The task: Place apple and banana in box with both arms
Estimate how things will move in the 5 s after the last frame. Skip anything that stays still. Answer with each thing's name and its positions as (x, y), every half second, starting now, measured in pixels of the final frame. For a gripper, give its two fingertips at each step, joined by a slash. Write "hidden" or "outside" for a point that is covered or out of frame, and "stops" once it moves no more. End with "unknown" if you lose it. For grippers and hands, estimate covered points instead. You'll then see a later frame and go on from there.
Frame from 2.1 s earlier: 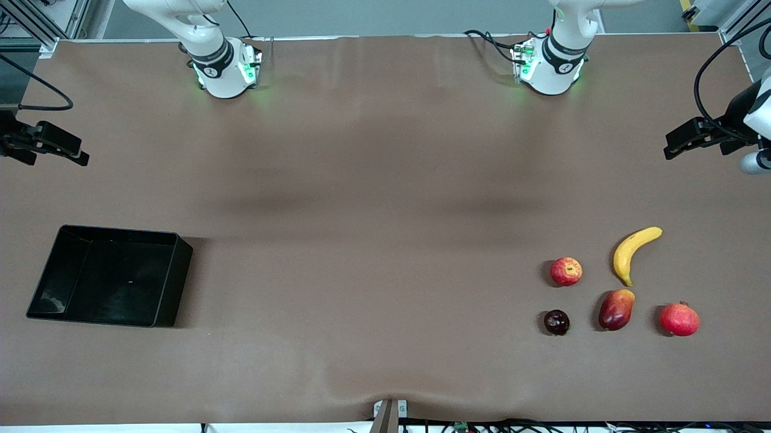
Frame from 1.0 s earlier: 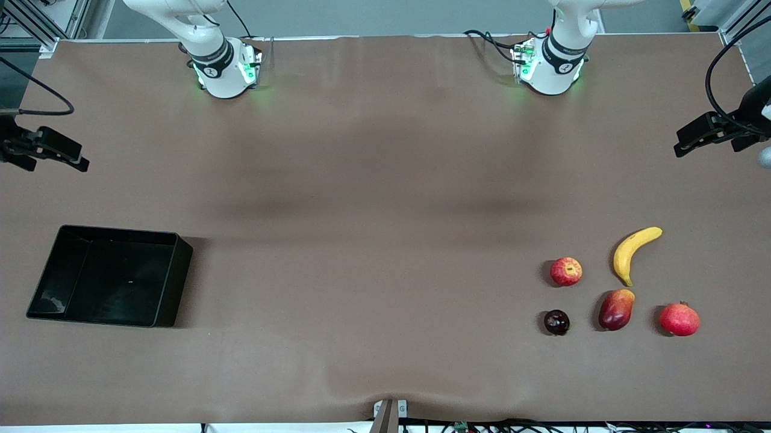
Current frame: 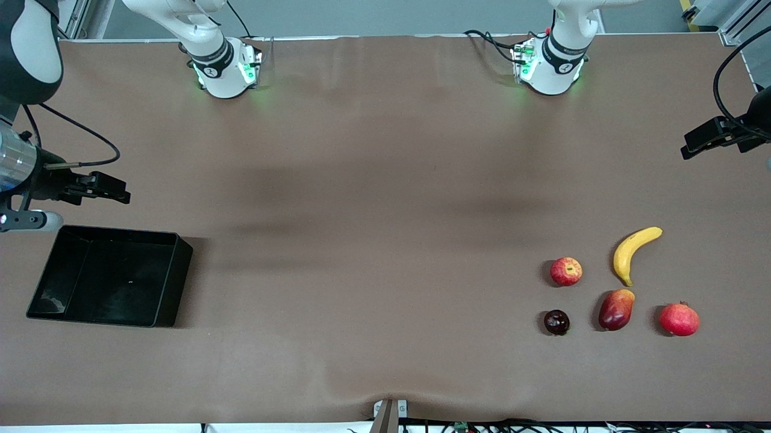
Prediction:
robot's right gripper: (82, 200)/(126, 199) (97, 220)/(140, 218) (112, 227)/(152, 226) (114, 240)/(152, 241) (114, 244)/(152, 245) (113, 246)/(151, 247) (120, 261)/(157, 263) (139, 268)/(174, 269) (147, 270)/(181, 270) (166, 269)/(184, 269) (173, 270)/(175, 270)

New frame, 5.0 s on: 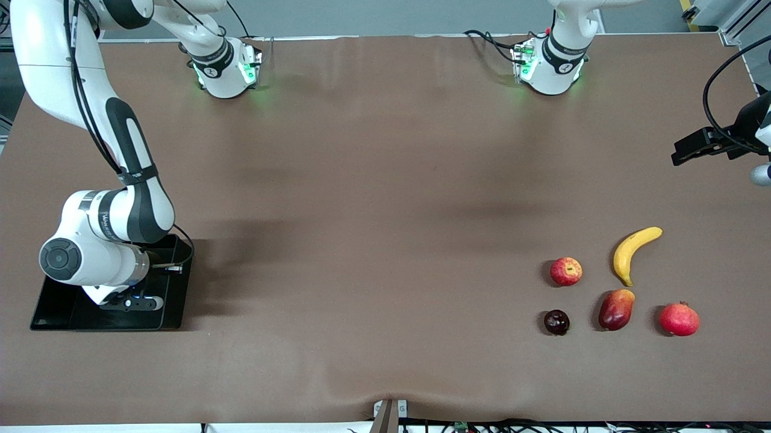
black box: (112, 281) (122, 293) (164, 286) (220, 270) (272, 252) (312, 248) (328, 247) (337, 246) stops
robot's left gripper: (675, 161)/(726, 155) (675, 161)/(726, 156) (674, 162)/(725, 156) (669, 179)/(715, 173) (624, 220)/(664, 216) (594, 244)/(630, 241) (576, 265)/(611, 264) (562, 272)/(596, 271) (558, 272)/(591, 272) (555, 274)/(587, 274) (552, 274)/(580, 274)
robot's right gripper: (173, 270)/(175, 270) (177, 278)/(179, 278) (219, 270)/(221, 270) (284, 251)/(286, 251) (337, 237)/(339, 238) (372, 234)/(375, 234) (395, 236)/(396, 236) (399, 235)/(402, 235) (390, 234)/(417, 235) (381, 237)/(415, 239) (347, 242)/(385, 243)

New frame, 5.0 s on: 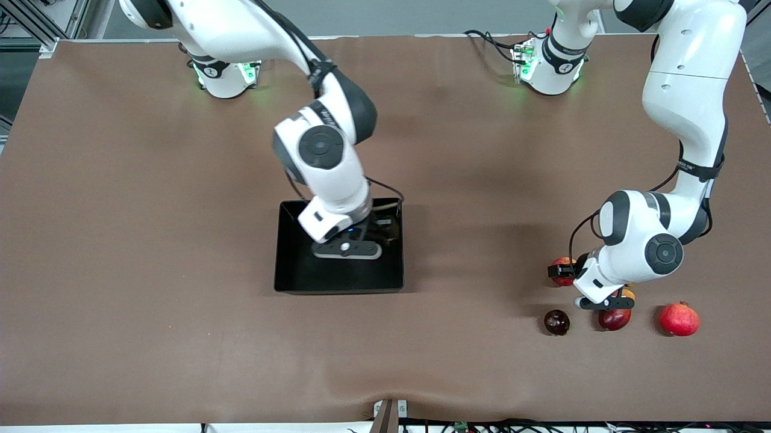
red-yellow apple: (565, 272) (558, 271) (517, 265) (459, 258) (404, 257) (373, 254) (365, 249) stops
robot's left gripper: (552, 274)/(580, 274) (543, 273)/(569, 273) (507, 266)/(537, 266) (445, 262)/(474, 254) (387, 264)/(413, 251) (355, 260)/(376, 245) (351, 252)/(372, 238) (356, 260)/(382, 241) (466, 259)/(501, 236) (574, 244)/(615, 230) (648, 237)/(688, 238)
robot's right gripper: (346, 242)/(384, 243) (275, 253)/(315, 248) (188, 241)/(230, 240) (89, 226)/(135, 223) (30, 179)/(79, 178) (15, 138)/(65, 138) (20, 146)/(69, 148) (23, 152)/(73, 152) stops

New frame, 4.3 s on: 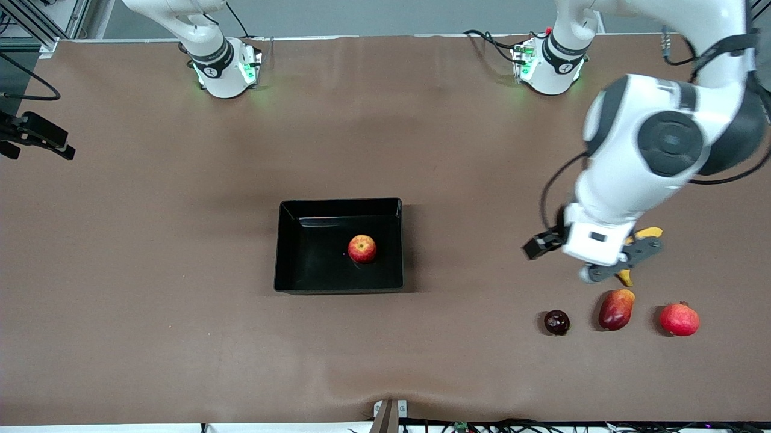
yellow banana: (631, 253) (631, 253) (631, 253) (631, 253) (631, 253) (632, 256) (623, 262) (591, 262) (533, 261) (437, 268) (372, 267)
robot's left gripper: (534, 254)/(573, 235) (623, 236)/(663, 229) (645, 232)/(681, 241) (634, 232)/(663, 252) (627, 234)/(650, 252) (630, 240)/(641, 249) (623, 248)/(633, 258) (612, 239)/(625, 250) (520, 238)/(536, 244) (411, 265)/(427, 265) (340, 256)/(355, 255)

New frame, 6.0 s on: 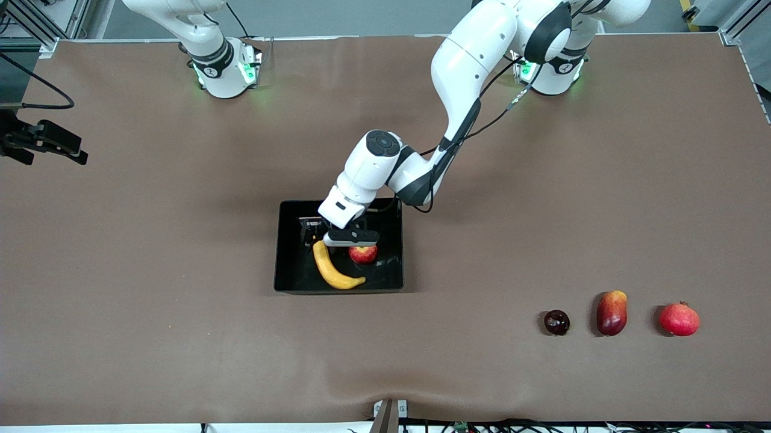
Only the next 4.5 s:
robot's left gripper: (307, 249)/(329, 249) (341, 270)/(377, 263) (496, 268)/(537, 256) (596, 237)/(637, 218) (665, 180)/(712, 165) (677, 158)/(727, 148) (691, 159)/(741, 147) (689, 152)/(739, 140) (693, 144)/(743, 131) (677, 138)/(729, 130)

